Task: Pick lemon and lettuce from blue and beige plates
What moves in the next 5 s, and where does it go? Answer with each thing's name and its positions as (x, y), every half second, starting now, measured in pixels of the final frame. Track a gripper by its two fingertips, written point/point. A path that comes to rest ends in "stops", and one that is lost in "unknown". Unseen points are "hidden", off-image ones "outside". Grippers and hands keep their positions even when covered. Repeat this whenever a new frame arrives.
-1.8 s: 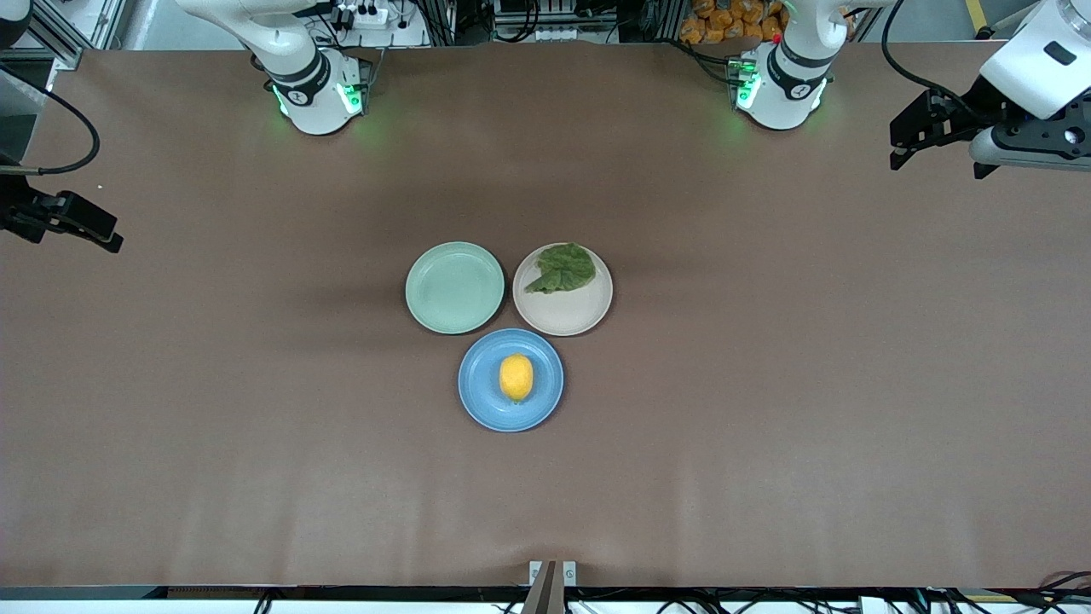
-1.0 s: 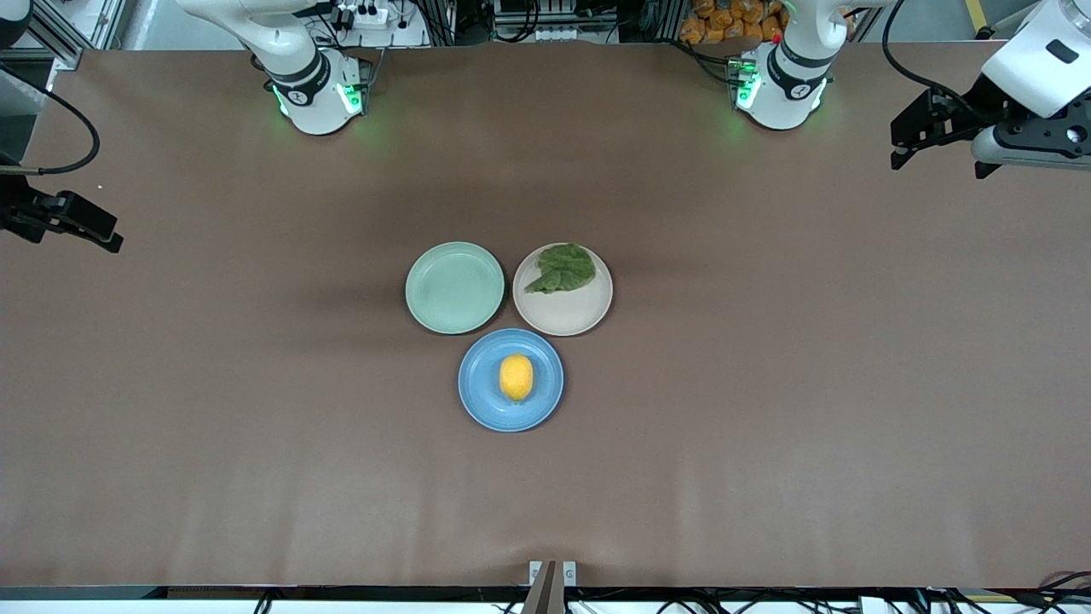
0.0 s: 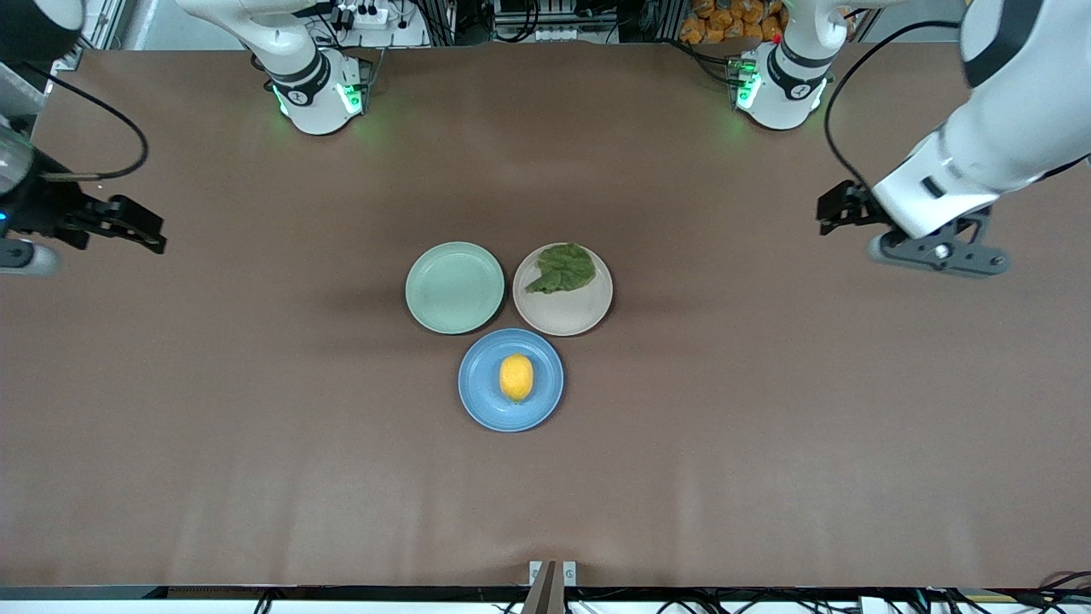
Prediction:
yellow lemon: (516, 377) (516, 377) (516, 377) (516, 377) (516, 377) (516, 377) (516, 377) (516, 377) (515, 380) (506, 387) (476, 391)
robot's left gripper: (825, 230)/(892, 241) (751, 271)/(812, 279) (678, 297)/(734, 301) (610, 293)/(661, 295) (577, 277)/(624, 281) (557, 277)/(602, 280) (544, 274)/(587, 276) (539, 280)/(582, 282) (536, 278)/(578, 280) (538, 276)/(575, 278) (551, 280)/(557, 280)
robot's right gripper: (89, 243)/(160, 247) (177, 285)/(243, 286) (298, 339)/(354, 348) (401, 368)/(449, 380) (453, 378)/(498, 387) (480, 378)/(524, 384) (492, 377)/(536, 380) (492, 379)/(535, 381) (501, 381)/(530, 382) (496, 386)/(524, 388) (472, 390)/(502, 395)

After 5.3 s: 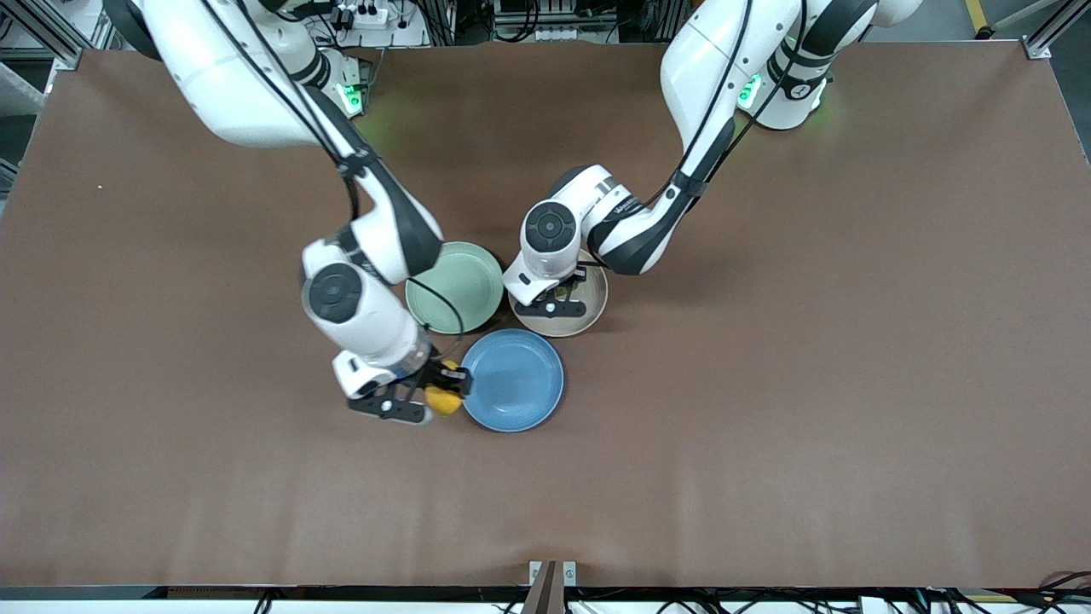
yellow lemon: (445, 391) (350, 376) (290, 368) (249, 356) (225, 343) (238, 347) stops
robot's left gripper: (550, 283)/(552, 283) (570, 296)/(572, 296) (646, 347)/(648, 346) (707, 375)/(709, 374) (791, 394)/(794, 394) (789, 393)/(813, 394) (763, 387)/(812, 383) (773, 347)/(822, 343) (771, 314)/(820, 310) (776, 307)/(828, 304) (790, 297)/(846, 294)
robot's right gripper: (429, 388)/(461, 393) (336, 378)/(370, 377) (265, 372)/(298, 366) (226, 358)/(258, 351) (210, 344)/(240, 341) (225, 347)/(254, 345) (214, 353)/(257, 350) (195, 343)/(240, 339) (159, 328)/(206, 325) (116, 288)/(165, 287) (66, 264)/(120, 262)

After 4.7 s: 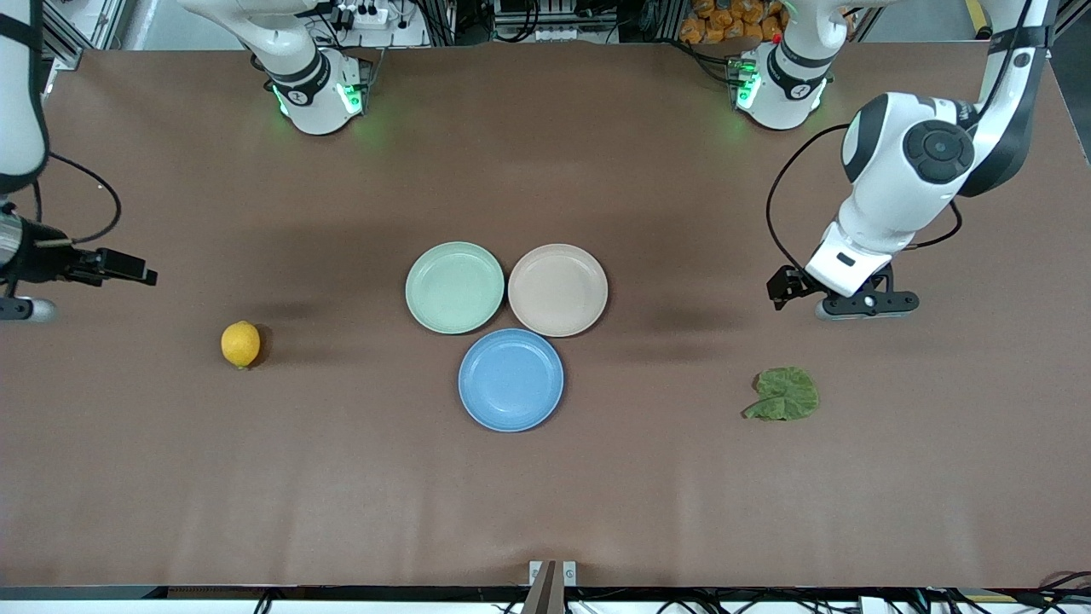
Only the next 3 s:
robot's left gripper: (779, 307)/(832, 304) (795, 293)/(853, 290) (811, 283)/(873, 283) (831, 249)/(900, 253) (856, 233)/(928, 235) (858, 224)/(931, 227) (871, 198)/(946, 199)
robot's right gripper: (103, 279)/(153, 278) (47, 261)/(105, 259) (45, 259)/(109, 260) (21, 256)/(92, 264) outside/(73, 263) (7, 255)/(82, 263) (7, 254)/(82, 262)

